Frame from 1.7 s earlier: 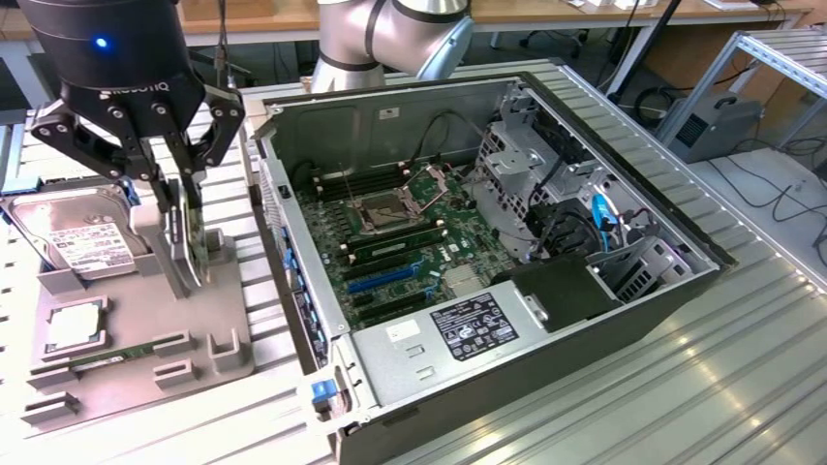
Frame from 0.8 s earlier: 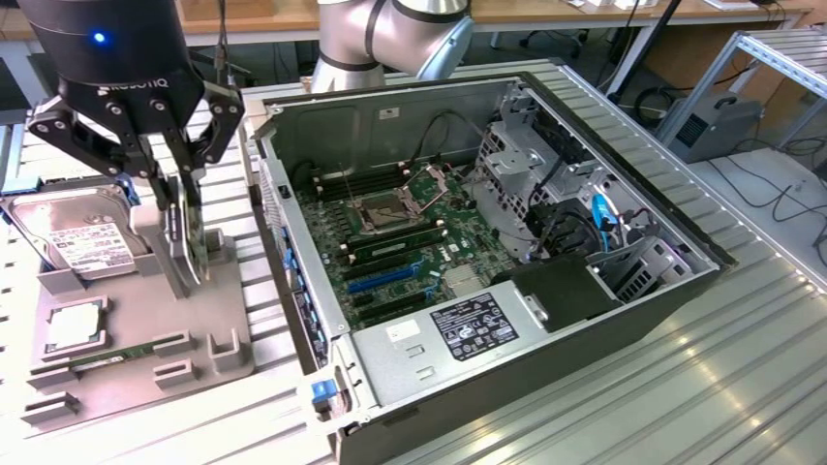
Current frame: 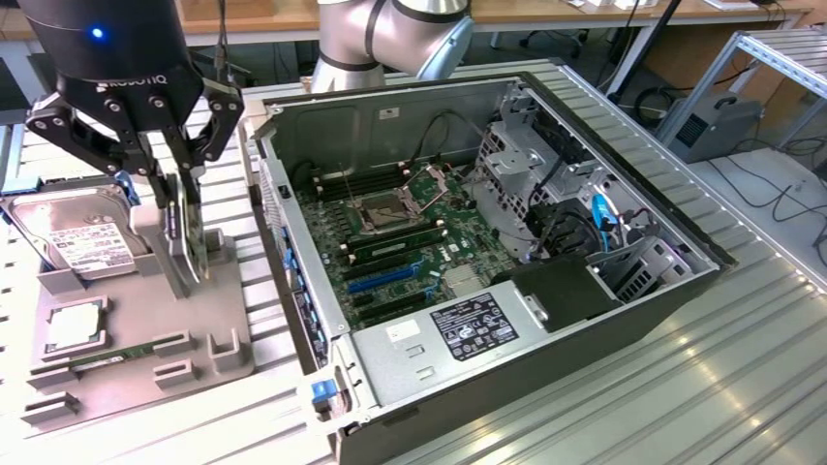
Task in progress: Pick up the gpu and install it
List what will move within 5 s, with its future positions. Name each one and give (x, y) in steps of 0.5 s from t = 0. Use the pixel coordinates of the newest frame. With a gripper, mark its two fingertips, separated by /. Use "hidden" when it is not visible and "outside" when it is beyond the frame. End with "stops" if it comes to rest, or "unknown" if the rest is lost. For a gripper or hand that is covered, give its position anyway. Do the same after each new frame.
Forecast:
gripper: (192, 196)/(170, 200) (191, 195)/(169, 198) (191, 194)/(169, 197) (190, 192)/(168, 196) (190, 191)/(168, 194) (189, 189)/(167, 192) (188, 187)/(166, 190) (188, 185)/(165, 188) stops

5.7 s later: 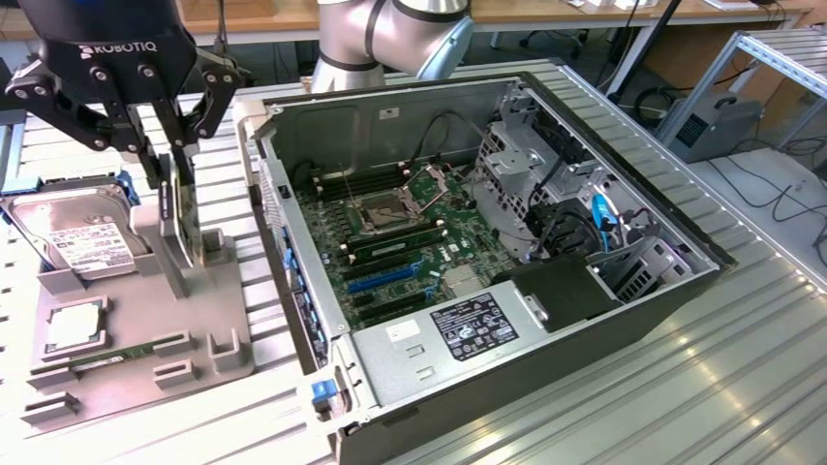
graphics card: (178, 199) (178, 197) (177, 196) (176, 194) (176, 193) (175, 191) (174, 189) (174, 187) stops
gripper: (185, 177)/(162, 180) (185, 175)/(161, 179) (184, 173)/(161, 177) (183, 172)/(160, 175) (183, 170)/(159, 173) (182, 168)/(159, 171) (182, 166)/(158, 169) (181, 165)/(157, 168) stops

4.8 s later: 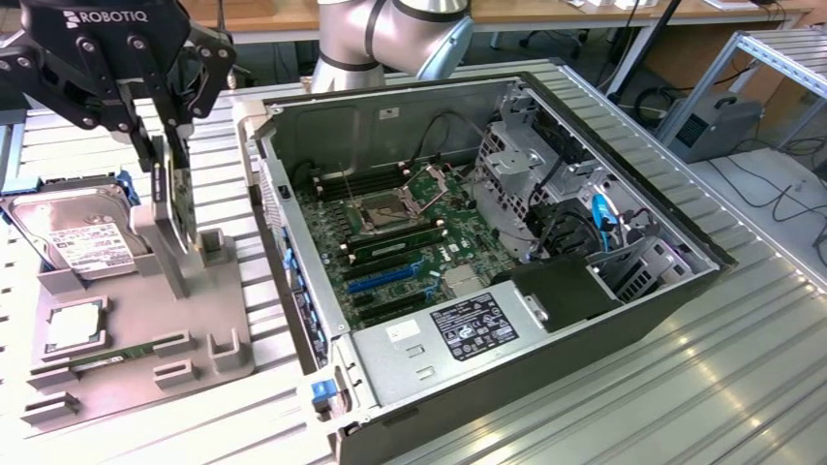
gripper: (180, 160)/(156, 163) (179, 159)/(155, 162) (178, 156)/(154, 160) (178, 155)/(153, 158) (177, 153)/(153, 156) (176, 150)/(152, 153) (175, 147)/(150, 150) (175, 146)/(150, 149) (177, 146)/(152, 149) (182, 145)/(157, 148) (186, 144)/(162, 147)

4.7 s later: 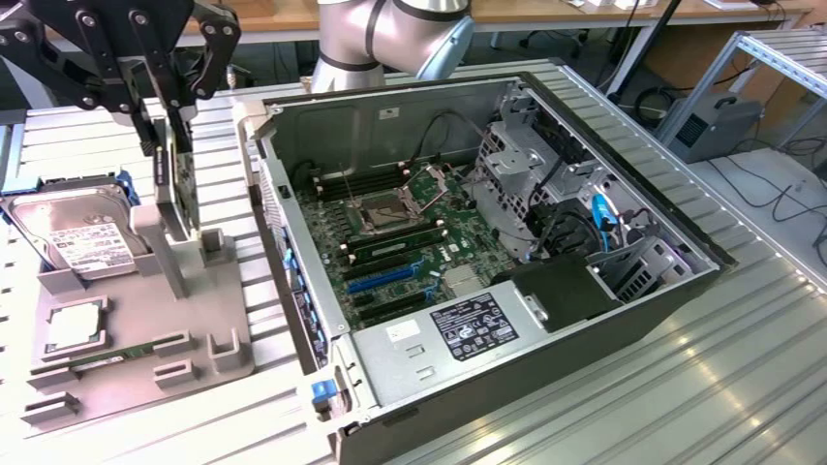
graphics card: (173, 169) (179, 168) (186, 167) (192, 166) (198, 164) (205, 163) (212, 161) (220, 159) (229, 158) (237, 155) (243, 154)
gripper: (183, 145)/(159, 148) (189, 144)/(164, 147) (196, 143)/(172, 146) (202, 142)/(178, 145) (208, 141)/(184, 144) (215, 140)/(192, 143) (222, 139)/(198, 142) (229, 138)/(206, 141) (237, 137)/(214, 140) (245, 136)/(222, 139) (252, 135)/(230, 138)

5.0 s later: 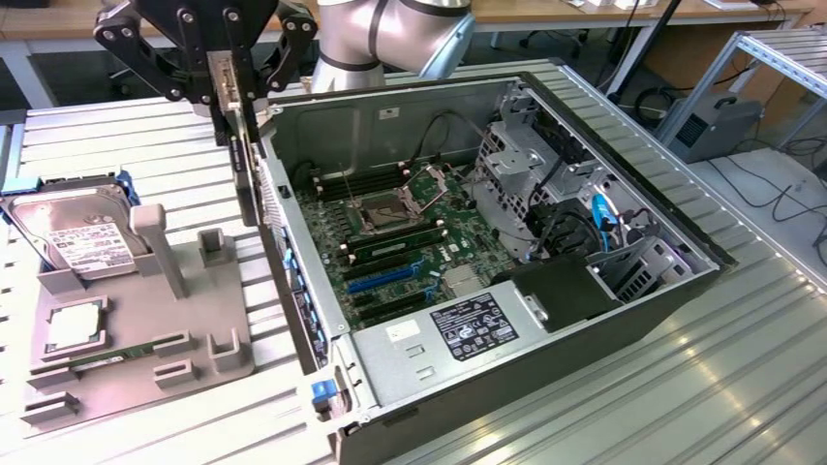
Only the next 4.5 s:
graphics card: (243, 154) (249, 153) (255, 152) (260, 151) (265, 150) (270, 149) (276, 148) (280, 147) (290, 145) (309, 141)
gripper: (252, 135)/(230, 138) (258, 134)/(236, 137) (263, 134)/(241, 136) (268, 133)/(246, 135) (272, 132)/(251, 135) (277, 131)/(256, 134) (282, 131)/(261, 133) (287, 130)/(266, 133) (292, 129)/(271, 132) (311, 127)/(291, 129)

